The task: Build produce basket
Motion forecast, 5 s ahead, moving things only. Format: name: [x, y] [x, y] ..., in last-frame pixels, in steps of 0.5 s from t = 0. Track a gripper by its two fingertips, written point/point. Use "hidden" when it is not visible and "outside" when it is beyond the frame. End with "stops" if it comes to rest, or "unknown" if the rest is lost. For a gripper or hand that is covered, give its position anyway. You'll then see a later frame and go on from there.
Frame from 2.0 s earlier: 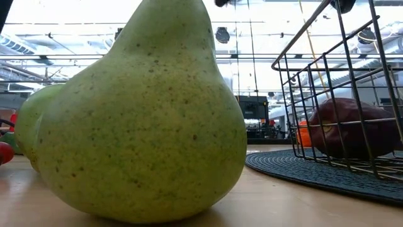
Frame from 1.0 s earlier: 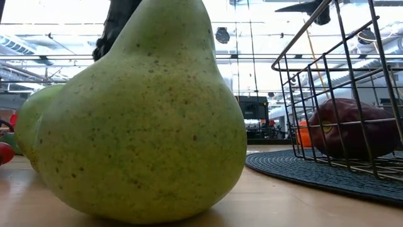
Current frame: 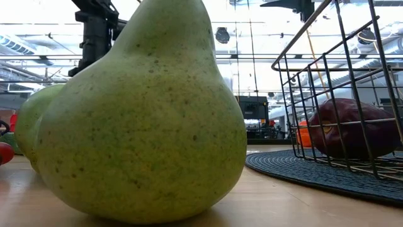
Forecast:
robot's left gripper: [91, 105]/[96, 104] [86, 112]/[91, 112] [86, 115]/[91, 115] [91, 116]/[97, 115] [92, 115]/[95, 115] [90, 115]/[91, 115] [96, 115]/[96, 115] [119, 56]/[119, 56] outside outside outside
robot's right gripper: outside/[260, 6] outside/[260, 6] outside/[260, 5] outside/[260, 5] outside/[260, 5] outside/[260, 5] outside/[260, 5] outside/[258, 1] outside outside outside

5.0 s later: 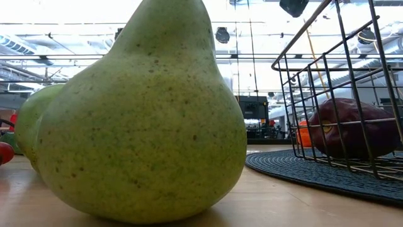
large red apple: hidden hidden hidden hidden hidden hidden [402, 2] hidden [401, 115] stops
robot's left gripper: outside outside outside outside outside outside outside outside outside outside [203, 11]/[209, 2]
robot's right gripper: outside outside outside outside outside outside outside outside outside outside/[348, 26] [289, 27]/[293, 55]

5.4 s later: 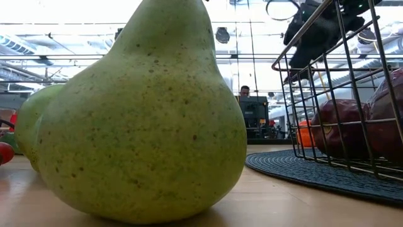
orange bell pepper: [310, 134] [310, 134] [310, 134] [310, 134] [310, 134] [310, 134] [311, 134] [312, 124] [310, 78] [308, 32] hidden
robot's left gripper: [203, 12]/[209, 3] [205, 17]/[212, 8] [208, 22]/[214, 14] [210, 27]/[216, 19] [206, 34]/[211, 27] [199, 40]/[203, 34] [195, 40]/[199, 35] [195, 41]/[198, 35] [194, 41]/[199, 35] [197, 34]/[203, 27] [212, 5]/outside
robot's right gripper: [288, 65]/[285, 80] [287, 81]/[297, 83] [292, 89]/[315, 94] [293, 99]/[322, 104] [293, 111]/[321, 115] [294, 117]/[322, 120] [297, 121]/[321, 123] [307, 124]/[325, 125] [299, 96]/[315, 102] [301, 32]/[308, 48] outside

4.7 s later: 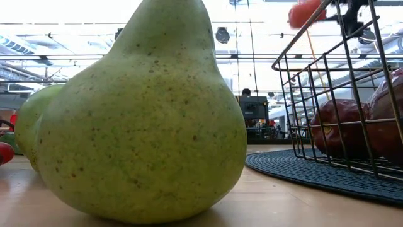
robot's left gripper: [202, 23]/[208, 14] outside outside outside outside outside outside outside outside outside outside
robot's right gripper: outside/[315, 17] outside outside outside outside outside outside outside outside outside outside

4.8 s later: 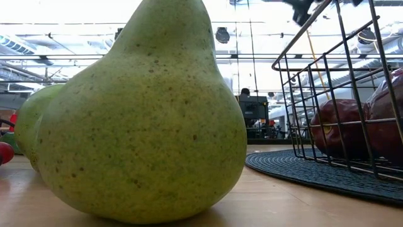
large red apple: [399, 116] [399, 116] [398, 116] [398, 116] [399, 118] [401, 120] [401, 121] [389, 120] [371, 120] [368, 120] [366, 120]
dark red apple: [349, 129] [348, 128] [346, 128] [344, 127] [346, 127] [348, 128] [348, 129] [338, 129] [324, 129] stops
wire basket: [354, 96] [353, 95] [353, 93] [353, 92] [353, 94] [353, 95] [353, 96] [350, 94] [347, 92] stops
robot's right gripper: outside outside outside outside outside outside/[367, 2] [330, 60]/[329, 62] [302, 76]/[302, 76] [304, 30]/[304, 31] outside outside

